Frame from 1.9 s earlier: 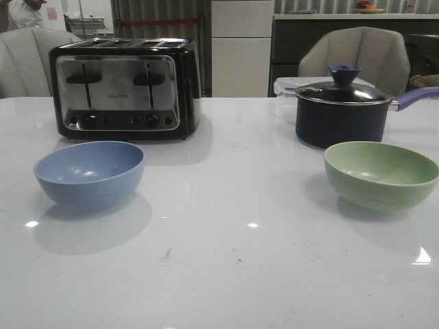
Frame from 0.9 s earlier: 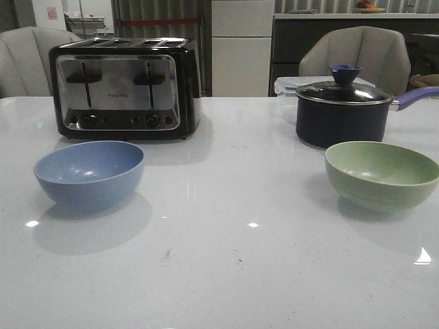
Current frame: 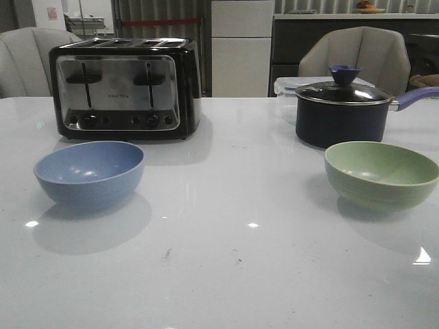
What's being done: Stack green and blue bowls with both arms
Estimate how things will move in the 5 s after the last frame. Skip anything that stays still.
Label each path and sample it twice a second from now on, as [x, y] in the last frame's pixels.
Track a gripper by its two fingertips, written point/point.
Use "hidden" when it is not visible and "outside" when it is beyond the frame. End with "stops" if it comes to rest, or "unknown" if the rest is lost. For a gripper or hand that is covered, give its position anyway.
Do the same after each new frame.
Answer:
green bowl: [381, 176] [381, 176] [381, 176] [381, 176] [377, 166] [368, 149] [254, 174] [227, 221] [220, 232] stops
robot's right gripper: outside outside outside [419, 160]/outside [407, 180]/outside [419, 171]/[435, 172] [288, 161]/[302, 160] [254, 214]/[275, 208] [280, 122]/[313, 113] [429, 97]/outside outside

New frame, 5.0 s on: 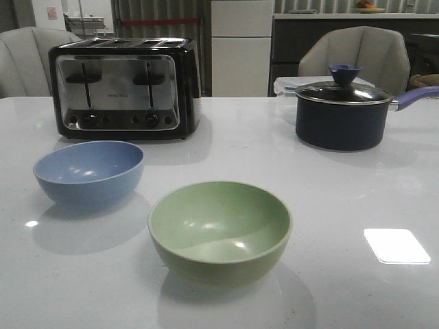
blue bowl: [89, 175] [89, 175] [88, 173] [86, 170] [119, 115] [215, 151] [224, 204] [218, 208] stops
robot's left gripper: outside [4, 133]/[45, 138] [40, 173]/[71, 177] [52, 175]/[62, 176] [72, 95]/[82, 96] [172, 135]/[181, 138] [185, 183]/[194, 186] [170, 160]/[197, 172] [86, 64]/[117, 75] outside outside

